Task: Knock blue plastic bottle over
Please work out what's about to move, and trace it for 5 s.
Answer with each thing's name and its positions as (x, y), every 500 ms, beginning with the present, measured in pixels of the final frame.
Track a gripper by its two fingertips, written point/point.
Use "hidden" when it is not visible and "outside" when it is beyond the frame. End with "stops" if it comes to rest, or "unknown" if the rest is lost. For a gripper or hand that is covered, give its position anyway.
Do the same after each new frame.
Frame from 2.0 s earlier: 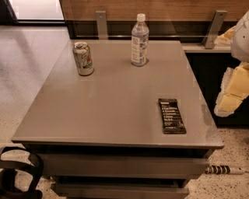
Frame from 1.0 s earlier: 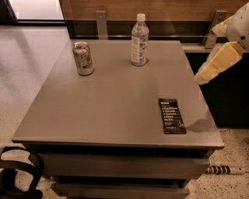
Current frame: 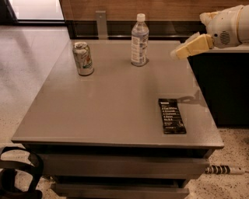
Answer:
robot gripper with yellow fingers: (172, 55)/(201, 16) (168, 51)/(197, 17) (165, 47)/(193, 17) (154, 45)/(181, 19) (143, 45)/(168, 22) (134, 46)/(158, 25) (130, 47)/(152, 30) (128, 47)/(145, 33) (130, 44)/(137, 37) (130, 43)/(136, 36) (129, 42)/(135, 35)

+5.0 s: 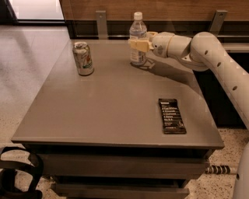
clear plastic bottle with white cap: (138, 40) (145, 34) (152, 33) (157, 35) (156, 41) (151, 48) (148, 53) (146, 56) (144, 58) (143, 59) (142, 61)
robot gripper with yellow fingers: (129, 42)/(135, 35) (135, 37)/(141, 29) (141, 37)/(146, 27) (146, 40)/(148, 30) (146, 47)/(148, 38) (142, 54)/(144, 44) (139, 58)/(141, 48) (137, 61)/(139, 52) (135, 63)/(138, 54) (135, 64)/(137, 55) (134, 65)/(136, 56)

